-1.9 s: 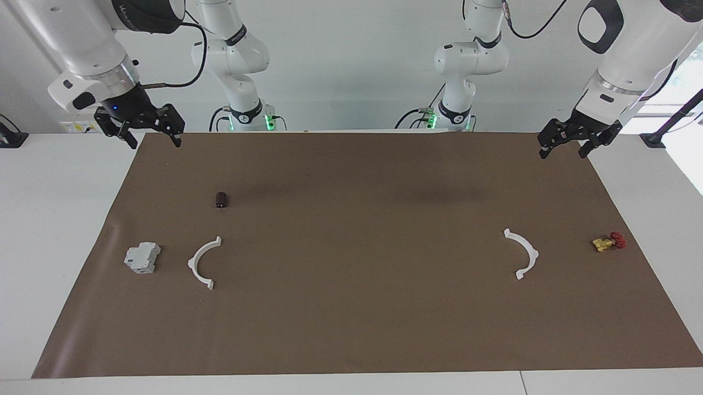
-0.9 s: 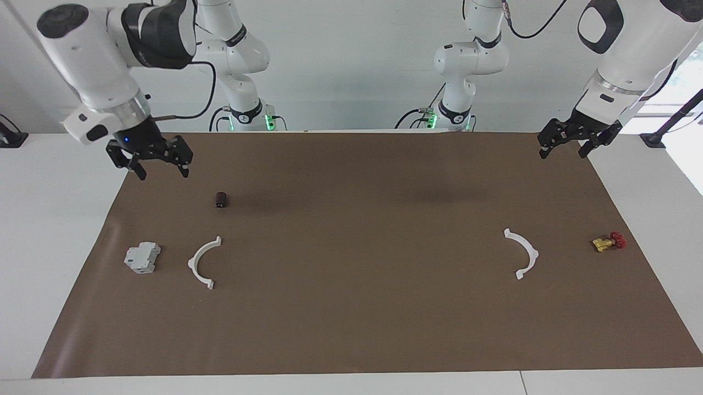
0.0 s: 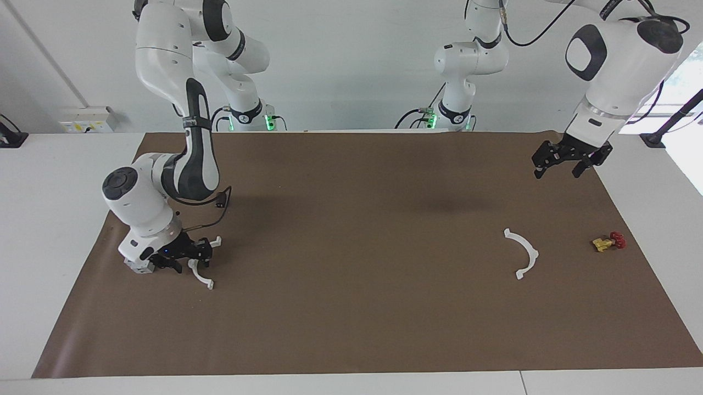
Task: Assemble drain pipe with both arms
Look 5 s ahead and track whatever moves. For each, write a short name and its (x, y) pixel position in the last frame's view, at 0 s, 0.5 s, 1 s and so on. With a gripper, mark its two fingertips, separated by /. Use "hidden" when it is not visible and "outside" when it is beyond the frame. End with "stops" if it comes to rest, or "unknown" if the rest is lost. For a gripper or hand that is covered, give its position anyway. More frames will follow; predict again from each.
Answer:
white half-ring pipe clamp: (203, 262) (204, 262) (215, 261) (306, 248) (338, 245) (345, 244) stops
white half-ring pipe clamp: (524, 253) (524, 253) (524, 253) (524, 253) (524, 254) (525, 253) (506, 255) (463, 253) (433, 249) (394, 242) (380, 239)
robot's left gripper: (540, 175)/(576, 174) (535, 228)/(567, 228) (533, 251)/(559, 250) (527, 258)/(548, 257) (532, 257)/(542, 257) (536, 255)/(542, 255) (520, 259)/(527, 259) (467, 258)/(474, 258) (428, 248)/(435, 247) (399, 244)/(405, 244) (386, 241)/(393, 241)
robot's right gripper: (180, 270)/(206, 265) (186, 270)/(205, 266) (198, 269)/(205, 268) (296, 255)/(303, 254) (328, 255)/(334, 253) (335, 253)/(340, 251) (334, 254)/(339, 251) (332, 254)/(338, 252) (324, 256)/(345, 249) (265, 233)/(300, 228) (189, 175)/(228, 177)

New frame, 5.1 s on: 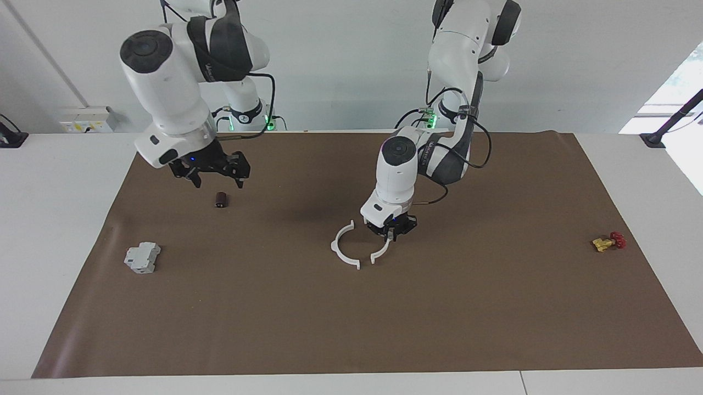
robot's left gripper: (385, 241)/(392, 241) (380, 244)/(386, 244) (377, 247)/(384, 246) (377, 247)/(383, 247) (376, 247)/(383, 247) (376, 247)/(382, 246) (376, 247)/(382, 247) (368, 246)/(383, 245) (369, 246)/(400, 244) (448, 231)/(478, 224) (528, 207)/(558, 200)
robot's right gripper: (184, 171)/(223, 173) (162, 157)/(201, 158) (162, 158)/(201, 159) (162, 158)/(202, 159) (162, 158)/(201, 160) (162, 158)/(201, 160) (157, 152)/(197, 153) (148, 150)/(188, 153) stops

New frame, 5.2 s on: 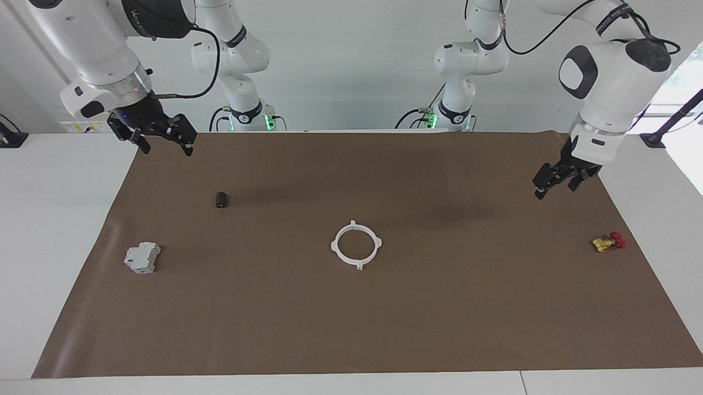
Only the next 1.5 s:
robot's left gripper: (543, 194)/(574, 186) (561, 165)/(594, 159) (556, 154)/(590, 151) (553, 153)/(587, 150)

